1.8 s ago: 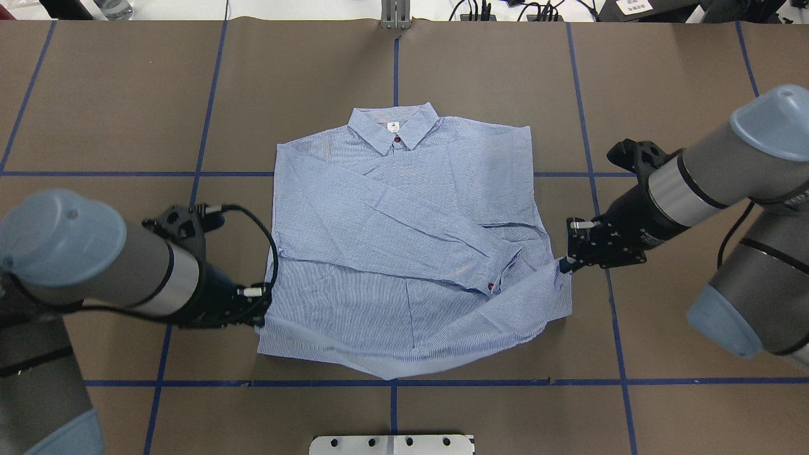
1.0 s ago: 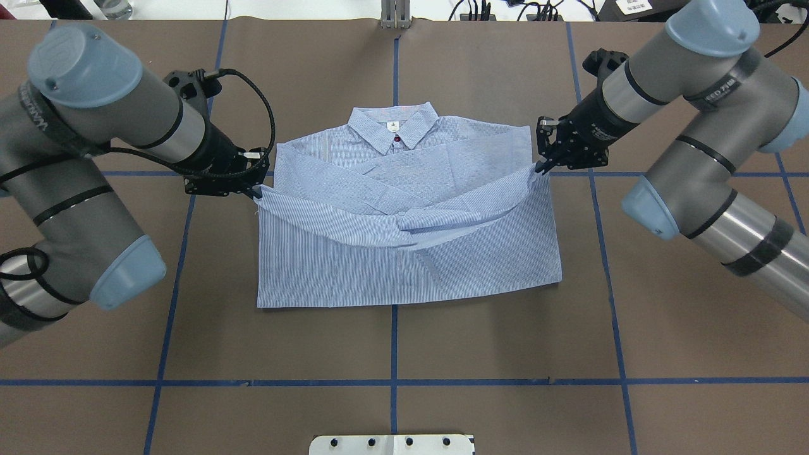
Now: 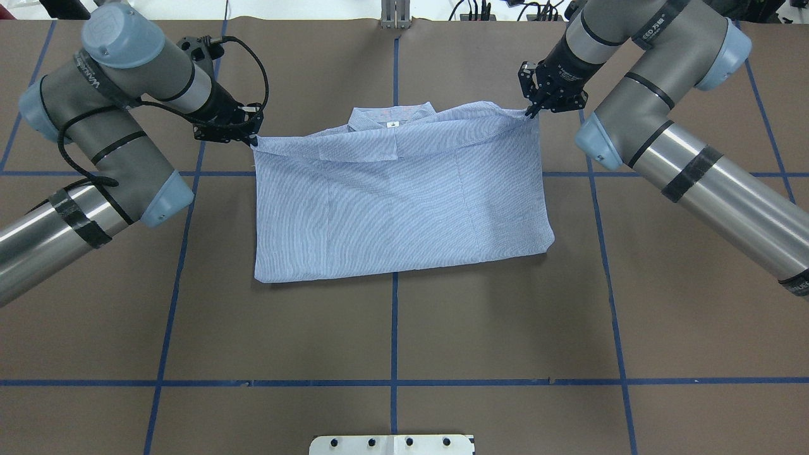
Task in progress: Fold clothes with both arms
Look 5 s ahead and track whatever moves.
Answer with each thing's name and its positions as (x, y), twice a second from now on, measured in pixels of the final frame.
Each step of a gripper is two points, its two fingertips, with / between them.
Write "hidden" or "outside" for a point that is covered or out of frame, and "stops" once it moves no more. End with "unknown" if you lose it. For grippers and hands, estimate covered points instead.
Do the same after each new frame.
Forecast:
light blue striped shirt: (401, 193) (403, 194) (405, 194) (406, 195) (406, 195) (406, 195) (406, 195) (419, 209) (443, 236) (468, 262) (488, 296)
robot's left gripper: (254, 143)/(255, 143) (264, 137)/(264, 137) (264, 137)/(267, 136) (259, 138)/(273, 133) (241, 138)/(282, 125) stops
robot's right gripper: (528, 114)/(529, 114) (539, 122)/(540, 122) (538, 124)/(540, 125) (525, 120)/(535, 125) (517, 128)/(554, 145) (533, 198)/(575, 214) (529, 230)/(570, 243) (532, 244)/(556, 252) (548, 255)/(548, 255) (591, 322)/(592, 322) (598, 452)/(599, 452)

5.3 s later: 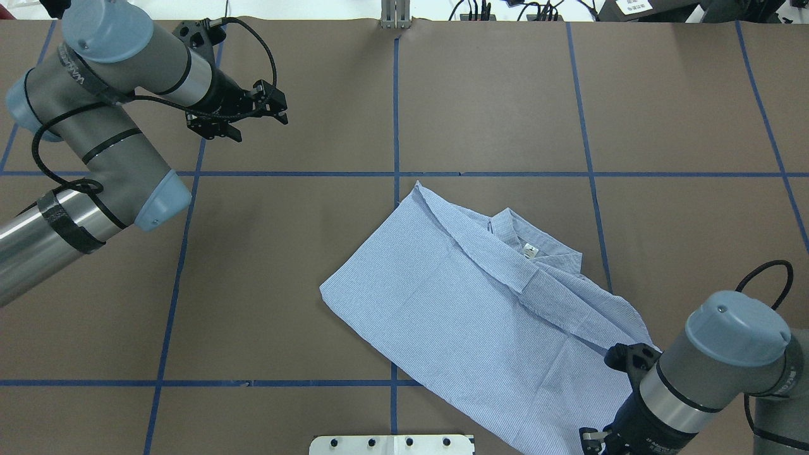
light blue striped shirt: (499, 325) (499, 325) (499, 325) (499, 325) (499, 325) (499, 325) (481, 314) (441, 284) (425, 258) (410, 233) (410, 234)
robot's left gripper: (246, 141)/(288, 125) (284, 201)/(327, 185) (320, 268)/(361, 252) (319, 289)/(357, 275) (320, 298)/(355, 285) (336, 295)/(343, 292) (327, 259)/(327, 259) (305, 172)/(306, 171) (330, 113)/(330, 113) (339, 100)/(343, 98) (315, 110)/(344, 97)
robot's right gripper: outside (503, 320)/(549, 344) (507, 230)/(550, 260) (508, 216)/(551, 247) (509, 214)/(552, 246) (510, 213)/(553, 245) (515, 204)/(557, 235) (518, 194)/(561, 224) (516, 186)/(558, 215) (512, 181)/(554, 209) (502, 185)/(546, 201)

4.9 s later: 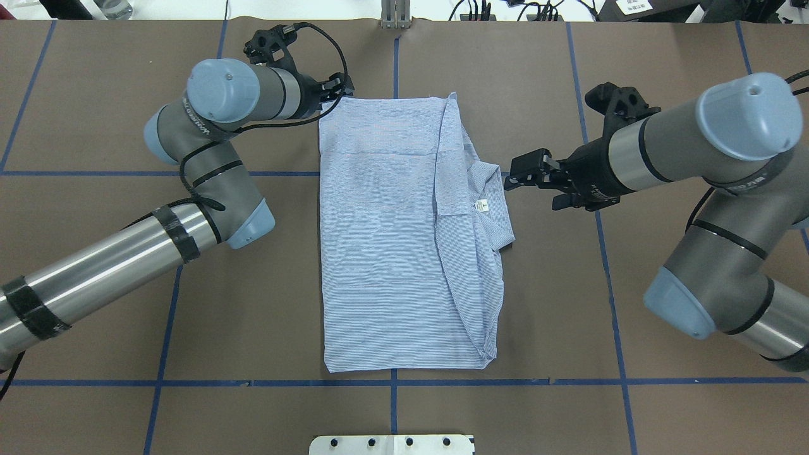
robot's left gripper: (323, 105)/(348, 93) (275, 130)/(311, 114) (244, 145)/(280, 129) (242, 148)/(278, 133) (242, 150)/(278, 135) (242, 151)/(278, 136) (243, 152)/(279, 137) (246, 153)/(282, 137) (250, 151)/(285, 136) (261, 172)/(296, 152) (298, 265)/(339, 241)
robot's right gripper: (507, 185)/(551, 204) (465, 188)/(511, 196) (424, 191)/(470, 190) (424, 197)/(468, 193) (431, 212)/(475, 206) (437, 215)/(481, 208) (456, 211)/(499, 200) (495, 206)/(539, 192) (516, 206)/(560, 190) (495, 196)/(544, 183) (495, 201)/(549, 195)

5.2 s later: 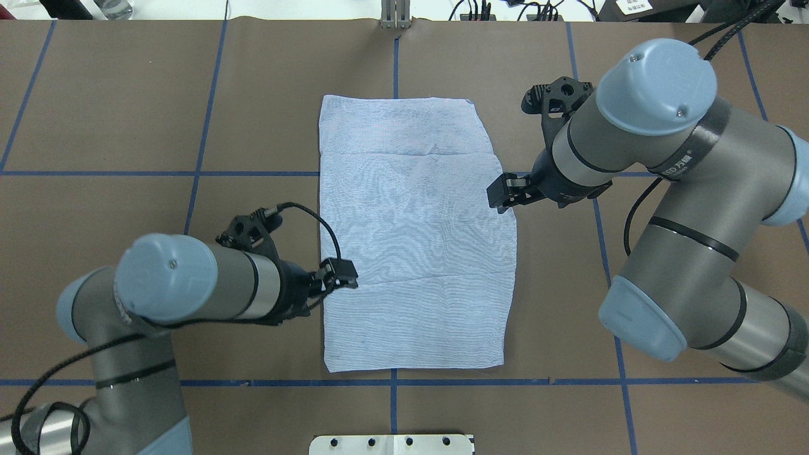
robot's left gripper: (309, 304)/(352, 280) (313, 364)/(357, 343) (315, 368)/(355, 349) (316, 365)/(350, 349) (321, 365)/(348, 352) (329, 364)/(346, 356) (343, 359)/(343, 359) (349, 354)/(349, 354) (348, 348)/(348, 348) stops
robot's right gripper: (499, 208)/(554, 202) (495, 233)/(548, 232) (493, 241)/(545, 241) (493, 241)/(545, 241) (494, 242)/(546, 242) (494, 242)/(547, 242) (494, 241)/(546, 243) (477, 263)/(529, 277) (465, 307)/(514, 329) (458, 327)/(502, 355) (460, 334)/(503, 363)

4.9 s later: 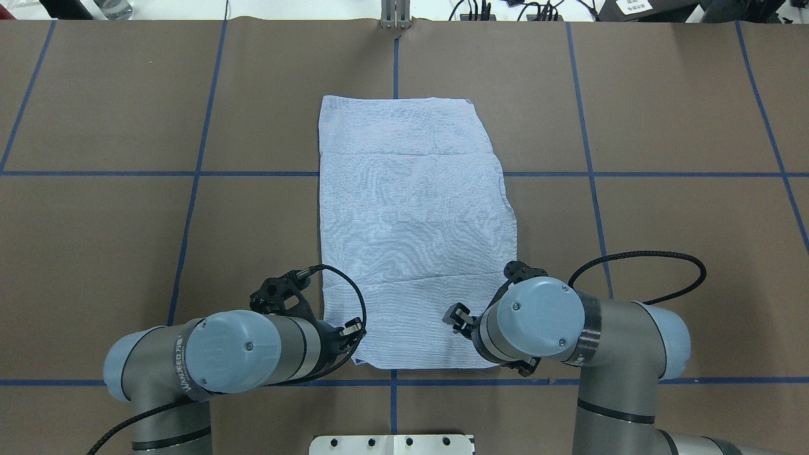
light blue striped shirt: (413, 235) (413, 235) (413, 235) (414, 235) (415, 234) (417, 235) (417, 234) (420, 258) (422, 285) (420, 290) (420, 260)
robot's left gripper: (349, 344)/(349, 344) (350, 344)/(350, 343) (350, 342)/(350, 342) (349, 340)/(350, 340) (349, 338)/(349, 338) (349, 338)/(350, 338) (352, 338)/(353, 338) (352, 353)/(352, 352) (344, 393)/(345, 393) (340, 393)/(340, 393) (340, 306)/(340, 306)
robot's right gripper: (460, 332)/(503, 361) (460, 340)/(503, 369) (463, 345)/(506, 373) (465, 347)/(504, 373) (472, 352)/(494, 366) (482, 355)/(483, 356) (480, 349)/(481, 350) (482, 360)/(483, 361) (485, 409)/(487, 410) (486, 382)/(488, 384) (480, 294)/(481, 295)

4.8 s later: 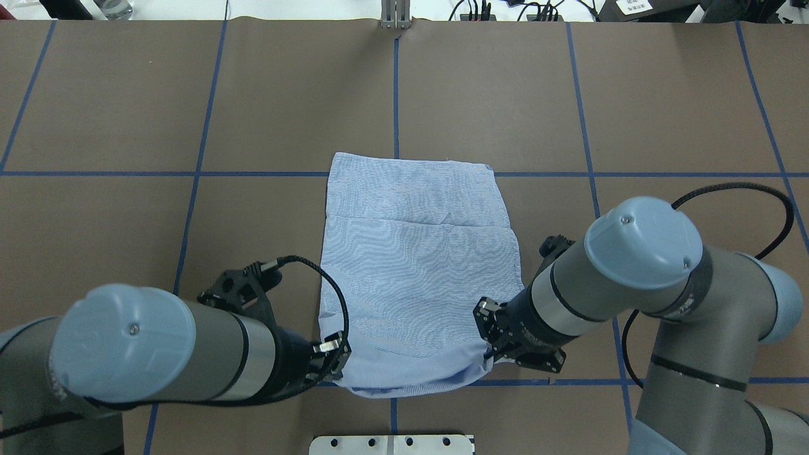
light blue striped shirt: (418, 277) (422, 245) (427, 231) (425, 227) (425, 222) (423, 216) (422, 212) stops
robot's left gripper: (335, 352)/(336, 351) (344, 260)/(344, 259) (340, 215)/(341, 215) (341, 193)/(341, 193) (335, 178)/(335, 178) (334, 168)/(334, 167) (337, 165)/(338, 165) (330, 162)/(342, 153) (296, 139)/(332, 112) (264, 137)/(305, 115) (170, 116)/(219, 110)
robot's right gripper: (488, 333)/(490, 335) (475, 257)/(477, 258) (484, 203)/(485, 204) (458, 180)/(459, 181) (453, 161)/(454, 162) (453, 151)/(454, 152) (451, 149)/(452, 150) (454, 144)/(460, 148) (453, 117)/(486, 139) (440, 115)/(481, 139) (502, 111)/(547, 123)

